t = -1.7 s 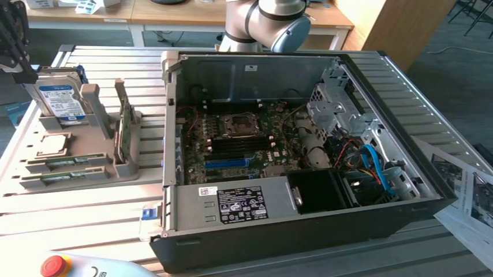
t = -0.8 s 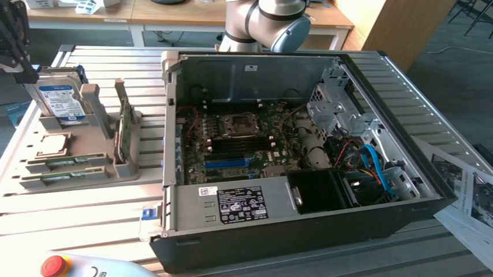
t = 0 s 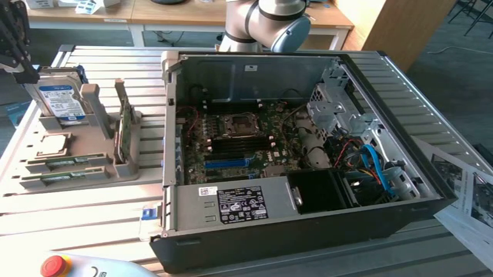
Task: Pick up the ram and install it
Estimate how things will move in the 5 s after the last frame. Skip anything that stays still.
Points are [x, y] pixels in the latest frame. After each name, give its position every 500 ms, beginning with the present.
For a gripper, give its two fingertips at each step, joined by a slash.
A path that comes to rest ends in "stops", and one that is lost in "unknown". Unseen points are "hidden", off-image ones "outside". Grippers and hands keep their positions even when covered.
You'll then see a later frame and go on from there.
gripper: [33, 84]/[33, 84] [33, 84]/[33, 84] [33, 84]/[33, 84] [35, 81]/[31, 87] [35, 81]/[31, 87] [35, 81]/[31, 87] [36, 83]/[33, 89] [37, 85]/[34, 91] [38, 87]/[35, 93] [39, 90]/[36, 96] [41, 92]/[37, 98]

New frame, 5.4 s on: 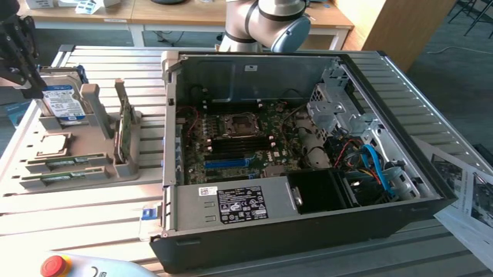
gripper: [41, 93]/[38, 99] [42, 95]/[39, 101] [43, 97]/[40, 103] [45, 99]/[42, 105] [46, 101]/[43, 107] [47, 103]/[44, 109] [48, 105]/[45, 111] [49, 107]/[46, 113] [50, 109]/[47, 115] [51, 111]/[49, 117] [52, 113]/[50, 119]

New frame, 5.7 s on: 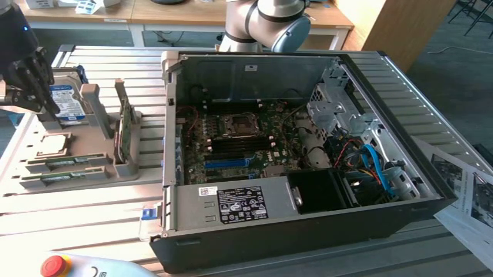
gripper: [54, 116]/[51, 121] [55, 118]/[53, 123] [56, 120]/[54, 125] [57, 121]/[55, 127] [59, 123]/[56, 129] [60, 125]/[57, 131] [61, 126]/[58, 132] [61, 128]/[59, 134] [62, 129]/[60, 135] stops

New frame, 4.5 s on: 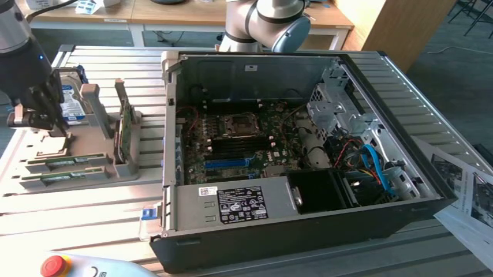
gripper: [63, 131]/[61, 137] [64, 132]/[62, 138] [65, 134]/[63, 140] [66, 135]/[64, 141] [67, 137]/[65, 142] [67, 138]/[65, 144] [68, 139]/[66, 145] [69, 140]/[67, 146] [69, 141]/[67, 147] [69, 143]/[67, 149] [68, 145]/[66, 151]

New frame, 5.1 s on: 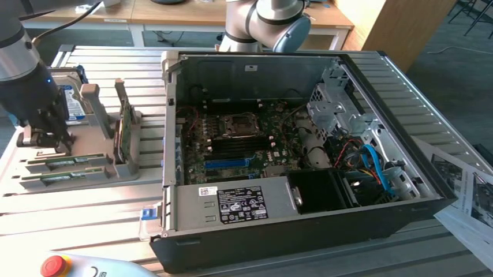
gripper: [68, 146]/[66, 152] [67, 148]/[65, 154] [66, 151]/[64, 157] [65, 154]/[63, 160] [65, 155]/[62, 161] [65, 155]/[62, 161] [65, 155]/[62, 161] [65, 155]/[63, 161] [65, 156]/[63, 162] stops

